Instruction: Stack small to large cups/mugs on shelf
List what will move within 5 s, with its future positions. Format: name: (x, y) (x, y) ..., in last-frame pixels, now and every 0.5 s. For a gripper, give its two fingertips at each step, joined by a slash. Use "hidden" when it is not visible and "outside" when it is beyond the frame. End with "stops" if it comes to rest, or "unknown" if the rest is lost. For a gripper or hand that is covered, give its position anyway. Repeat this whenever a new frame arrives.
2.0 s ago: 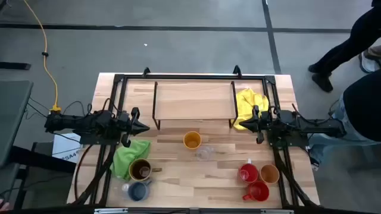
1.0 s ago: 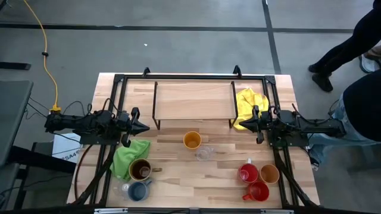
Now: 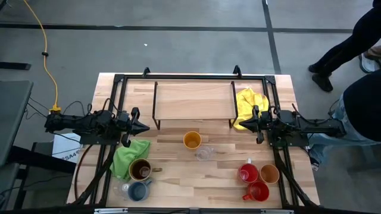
robot's left gripper: (149, 129)/(149, 129) (149, 129)/(149, 129) (149, 129)/(149, 129) (149, 128)/(149, 128) (124, 98)/(124, 98) (146, 102)/(146, 104) (177, 123)/(177, 129) (186, 136)/(189, 142) (181, 139)/(186, 142) (184, 134)/(190, 137) (185, 135)/(190, 138)

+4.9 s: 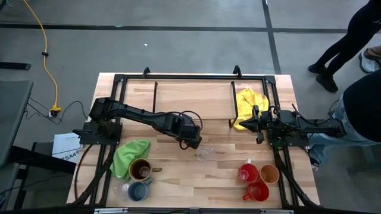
orange cup: hidden hidden hidden hidden (190, 137) (191, 137) (193, 135) (191, 131) (186, 127) (180, 124) (176, 112)
robot's left gripper: (184, 135)/(189, 137) (185, 135)/(190, 138) (186, 136)/(189, 137) (187, 137)/(187, 137) (184, 135)/(184, 135) (182, 129)/(183, 129) (186, 128)/(186, 128) (179, 121)/(179, 121) (168, 119)/(168, 119) (168, 117)/(168, 117) (169, 115)/(169, 115)

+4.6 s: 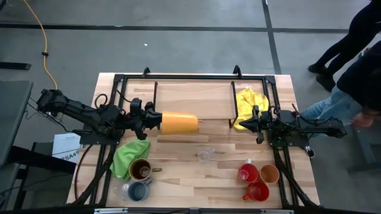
orange cup: (179, 123) (175, 110) (171, 96) (167, 83) (160, 84) (161, 84) (161, 84) (162, 83) stops
robot's left gripper: (168, 116)/(168, 116) (170, 109)/(170, 109) (157, 77)/(157, 77) (157, 78)/(157, 78) (151, 78)/(151, 78) (153, 79)/(153, 79) (153, 78)/(154, 79) (151, 78)/(156, 79) (152, 79)/(157, 80) (152, 78)/(158, 79) (151, 75)/(157, 76)

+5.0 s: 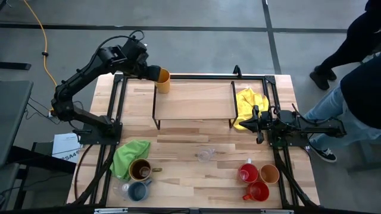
robot's left gripper: (151, 75)/(157, 76) (156, 60)/(159, 62) (174, 99)/(172, 106) (167, 110)/(164, 117) (151, 112)/(147, 119) (152, 109)/(149, 116) (155, 107)/(153, 113) (155, 107)/(153, 114) (156, 111)/(153, 117) (157, 113)/(156, 113) (157, 111)/(157, 111)
robot's right gripper: (239, 124)/(239, 124) (239, 124)/(239, 124) (239, 124)/(239, 124) (239, 124)/(239, 124) (239, 123)/(239, 123) (240, 122)/(240, 122) (253, 115)/(253, 115) (249, 112)/(249, 112) (230, 124)/(230, 124) (229, 124)/(229, 124) (228, 121)/(228, 121)

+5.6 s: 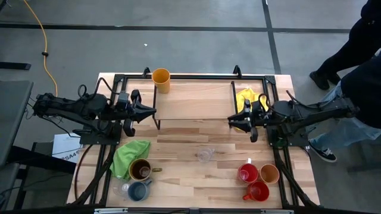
terracotta cup: (269, 174) (269, 174) (269, 174) (269, 174) (269, 174) (270, 174) (271, 174) (272, 172) (272, 165) (254, 140) (226, 104)
robot's right gripper: (228, 123)/(227, 118) (228, 127)/(227, 118) (243, 146)/(243, 136) (263, 163)/(264, 152) (273, 172)/(274, 162) (271, 170)/(273, 160) (271, 167)/(272, 163) (273, 166)/(273, 166) (275, 157)/(275, 157) (257, 137)/(257, 137) (234, 97)/(234, 97)

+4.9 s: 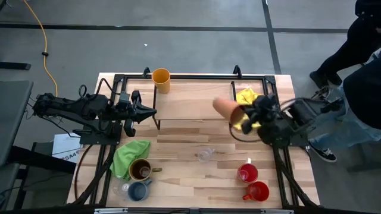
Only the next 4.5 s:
terracotta cup: (229, 110) (211, 81) (205, 80) (202, 81) (200, 82) (198, 82) (198, 80) (198, 78) (199, 77) (201, 81)
robot's left gripper: (157, 111)/(157, 111) (165, 108)/(165, 108) (187, 96)/(187, 96) (195, 95)/(197, 96) (192, 91)/(198, 98) (189, 89)/(195, 93) (189, 88)/(190, 89) stops
robot's right gripper: (239, 104)/(239, 104) (221, 82)/(221, 82) (216, 81)/(216, 81) (215, 81)/(215, 81) (212, 84)/(212, 84) (208, 86)/(208, 86) (207, 87)/(207, 87) (207, 87)/(207, 87) (205, 88)/(209, 86) (203, 89)/(211, 85)

